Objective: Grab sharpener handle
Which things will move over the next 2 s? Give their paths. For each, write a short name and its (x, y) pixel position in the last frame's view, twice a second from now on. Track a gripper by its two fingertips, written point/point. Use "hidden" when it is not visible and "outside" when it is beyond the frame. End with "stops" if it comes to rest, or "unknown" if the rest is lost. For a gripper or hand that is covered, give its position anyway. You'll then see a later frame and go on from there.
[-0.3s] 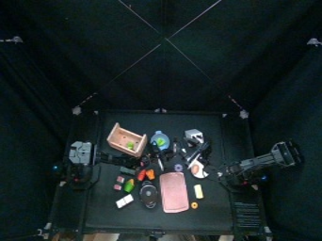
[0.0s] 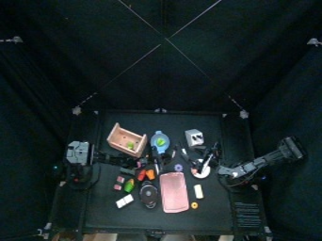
robot's left gripper: (173, 154)/(175, 160) (172, 161)/(172, 167) (173, 161)/(173, 167) stops
robot's right gripper: (185, 158)/(191, 150) (185, 163)/(191, 156) (182, 163)/(188, 156) (182, 161)/(186, 158) (183, 160)/(186, 157)

